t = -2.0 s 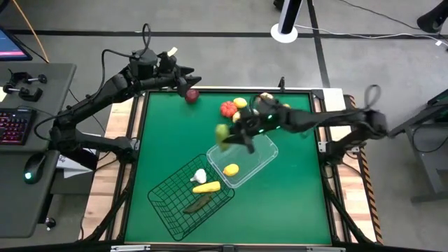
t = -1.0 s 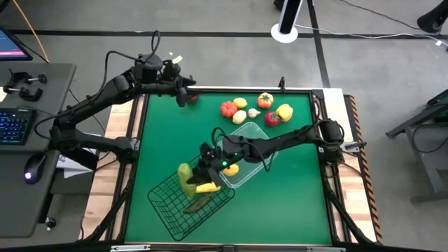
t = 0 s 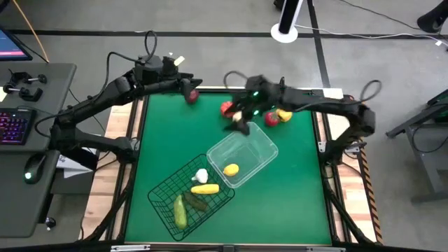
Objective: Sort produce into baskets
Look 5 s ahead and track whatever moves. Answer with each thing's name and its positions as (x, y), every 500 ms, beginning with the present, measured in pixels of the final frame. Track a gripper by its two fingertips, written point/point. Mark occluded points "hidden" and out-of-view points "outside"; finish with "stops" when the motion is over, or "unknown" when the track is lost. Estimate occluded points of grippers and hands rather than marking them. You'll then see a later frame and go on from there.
dark red fruit: (192, 96) (190, 97) (190, 97) (191, 96) (191, 96) (192, 95) (193, 95) (193, 95) (193, 94) (191, 97) (197, 110)
robot's left gripper: (193, 76)/(201, 80) (186, 92)/(196, 98) (185, 89)/(194, 95) (182, 93)/(192, 101) (180, 102)/(191, 112) (183, 93)/(194, 102) (186, 88)/(197, 97) (185, 93)/(197, 102) (187, 93)/(197, 100) (186, 96)/(194, 102) (190, 107)/(195, 113)
robot's right gripper: (223, 129)/(224, 115) (237, 99)/(246, 88) (240, 97)/(250, 86) (243, 101)/(252, 88) (243, 101)/(253, 89) (241, 99)/(253, 89) (241, 98)/(253, 90) (241, 98)/(253, 90) (241, 98)/(253, 90) (240, 102)/(251, 92) (246, 103)/(256, 90)

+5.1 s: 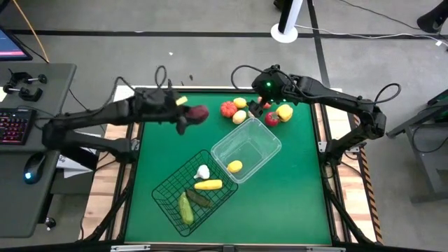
dark red fruit: (198, 113) (228, 140) (244, 148) (247, 146) stops
yellow bell pepper: (284, 112) (284, 112) (284, 112) (284, 112) (283, 112) (284, 106) (285, 100) (267, 125) (225, 169) (203, 176) (203, 185)
robot's left gripper: (196, 111)/(200, 118) (230, 125)/(233, 138) (232, 105)/(237, 120) (205, 77)/(213, 87) (199, 81)/(208, 93) (192, 71)/(201, 83) (196, 78)/(202, 87) (205, 101)/(210, 111) (201, 99)/(206, 111) (181, 98)/(182, 114) (183, 103)/(184, 119)
robot's right gripper: (246, 102)/(256, 88) (256, 89)/(267, 75) (266, 105)/(277, 91) (278, 100)/(293, 103) (280, 107)/(292, 116) (276, 112)/(287, 121) (278, 100)/(288, 103) (256, 129)/(261, 123) (216, 177)/(217, 167) (195, 183)/(197, 171) (193, 183)/(197, 169)

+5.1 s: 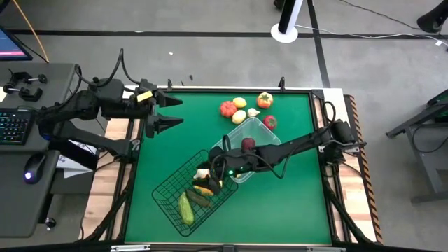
yellow bell pepper: (203, 187) (197, 208) stops
red-orange ribbed pepper: (228, 109) (228, 109) (228, 109) (228, 109) (227, 109) (227, 108) (228, 105) (223, 119) (217, 134) (212, 147) (205, 159)
robot's left gripper: (183, 103)/(184, 119) (183, 103)/(185, 120) (205, 106)/(214, 121) (217, 94)/(231, 102) (223, 100)/(236, 106) (222, 107)/(234, 113) (224, 99)/(235, 108) (238, 112)/(239, 128) (241, 132)/(240, 149) (208, 140)/(206, 157) (188, 156)/(182, 175)
robot's right gripper: (193, 183)/(197, 169) (199, 155)/(203, 141) (238, 114)/(249, 104) (262, 111)/(272, 105) (262, 112)/(272, 107) (261, 110)/(271, 107) (261, 110)/(271, 107) (262, 111)/(271, 107) (262, 111)/(271, 107) (262, 111)/(271, 107) (252, 116)/(257, 112)

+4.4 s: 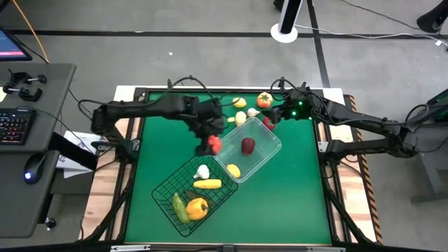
red-orange ribbed pepper: (213, 145) (206, 157) (200, 169) (197, 175) (195, 178) (194, 181) (193, 183) stops
robot's left gripper: (217, 138)/(216, 154) (185, 154)/(179, 174) (198, 161)/(191, 180) (203, 164)/(198, 183) (207, 169)/(201, 189) (206, 170)/(201, 191) (208, 168)/(203, 189) (209, 137)/(210, 157) (221, 101)/(227, 112) (210, 78)/(219, 83) (207, 73)/(215, 79)
robot's right gripper: (262, 111)/(271, 108) (258, 111)/(267, 108) (234, 163)/(230, 151) (211, 189)/(209, 175) (200, 202)/(198, 185) (202, 198)/(204, 181) (206, 199)/(204, 181) (237, 135)/(249, 123) (269, 116)/(283, 116) (276, 113)/(288, 115) (272, 112)/(284, 116)

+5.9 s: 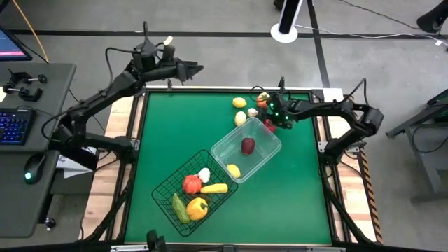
red tomato: (270, 125) (272, 126) (270, 94) (246, 132) (222, 169) (203, 181) (191, 191) (184, 194) (180, 193) stops
robot's left gripper: (198, 64)/(203, 67) (189, 61)/(194, 66) (188, 74)/(191, 82) (198, 98)/(202, 105) (199, 106)/(206, 114) (193, 110)/(195, 122) (194, 118)/(194, 131) (193, 118)/(194, 132) (190, 103)/(197, 115) (226, 89)/(235, 95) (231, 94)/(242, 97)
robot's right gripper: (258, 119)/(270, 125) (261, 126)/(272, 130) (260, 91)/(270, 92) (253, 102)/(260, 97) (216, 174)/(216, 164) (190, 194)/(193, 183) (183, 190)/(188, 173) (198, 166)/(205, 148) (250, 118)/(265, 110) (256, 103)/(266, 103) (257, 97)/(267, 99)

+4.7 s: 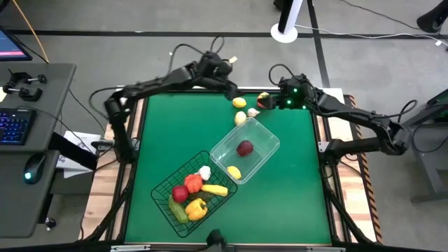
robot's left gripper: (236, 86)/(244, 94) (228, 93)/(239, 98) (231, 95)/(239, 105) (234, 100)/(240, 111) (235, 109)/(237, 113) (230, 97)/(230, 98) (201, 79)/(201, 79) (180, 77)/(180, 77) stops
robot's right gripper: (257, 100)/(267, 99) (258, 93)/(266, 96) (256, 93)/(264, 97) (256, 93)/(264, 97) (256, 93)/(264, 97) (256, 92)/(264, 96) (246, 95)/(254, 99) (236, 93)/(248, 94) (233, 101)/(245, 100) (233, 105)/(245, 105) (232, 99)/(238, 99)

